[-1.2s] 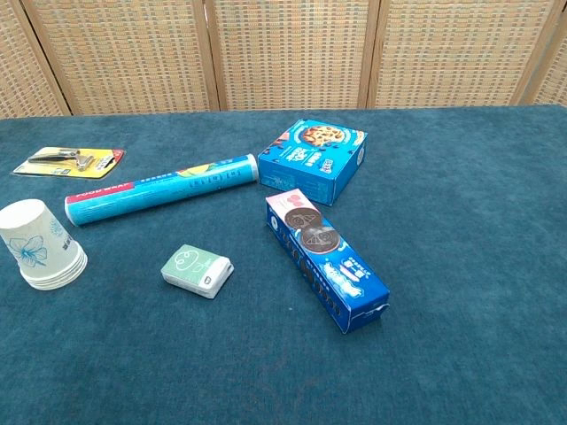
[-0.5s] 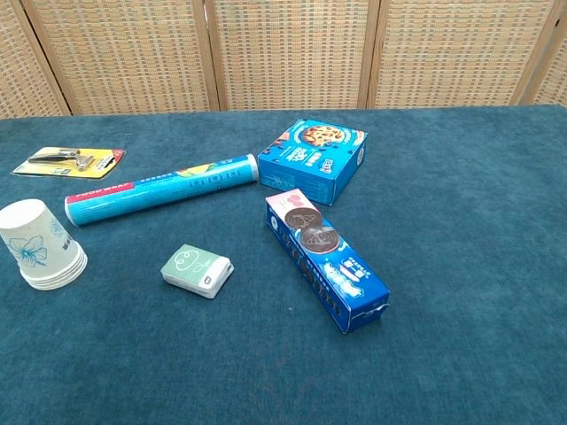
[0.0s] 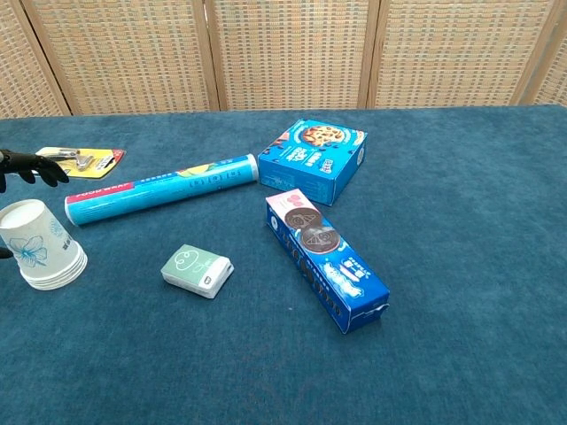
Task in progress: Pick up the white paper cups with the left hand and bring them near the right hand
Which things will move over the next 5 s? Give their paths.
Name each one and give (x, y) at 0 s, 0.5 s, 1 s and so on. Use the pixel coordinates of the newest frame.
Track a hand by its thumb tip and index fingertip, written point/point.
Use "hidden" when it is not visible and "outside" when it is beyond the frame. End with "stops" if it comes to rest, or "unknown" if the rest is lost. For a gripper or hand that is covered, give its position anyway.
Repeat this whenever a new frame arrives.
white paper cup with blue flowers: (40, 241) (37, 240) (37, 218) (92, 163) (213, 127) (317, 124) (350, 135) (361, 140) (361, 140) (358, 139) (334, 134)
stack of white paper cups with green flowers: (45, 248) (43, 247) (45, 225) (103, 169) (227, 130) (331, 125) (365, 137) (376, 140) (376, 138) (374, 136) (397, 123)
left robot hand: (13, 254)/(67, 181) (18, 255)/(53, 200) (24, 231)/(41, 186) (75, 165)/(85, 131) (197, 117)/(201, 99) (306, 110)/(300, 101) (342, 121)/(334, 113) (353, 129)/(344, 121) (352, 134)/(344, 125) (349, 133)/(341, 125) (322, 129)/(316, 121)
right robot hand: outside outside outside outside outside (513, 137)/(468, 71) (434, 140)/(385, 88) (408, 136)/(361, 98) (405, 131)/(373, 103) (404, 128)/(390, 111) (436, 112)/(427, 99)

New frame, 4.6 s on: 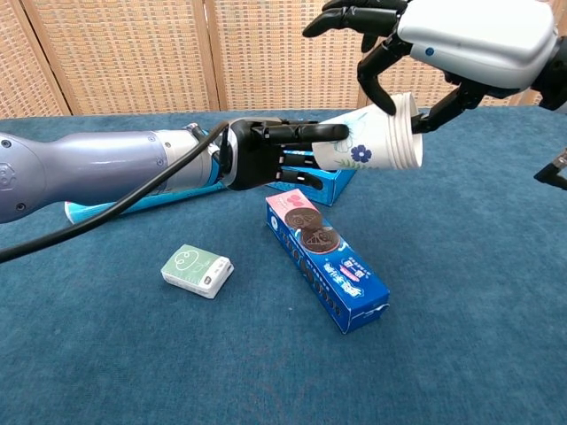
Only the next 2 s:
white paper cup with blue flowers: (357, 138) (328, 133) (272, 132) (185, 143) (143, 155)
stack of white paper cups with green flowers: (373, 135) (403, 120) (450, 123) (496, 158) (499, 182)
left robot hand: (348, 132)/(340, 125) (316, 129)/(310, 120) (257, 129)/(257, 113) (172, 144)/(182, 115) (131, 160)/(148, 127)
right robot hand: (404, 127)/(392, 113) (444, 109)/(436, 96) (495, 110)/(490, 99) (534, 146)/(530, 137) (533, 170)/(529, 161)

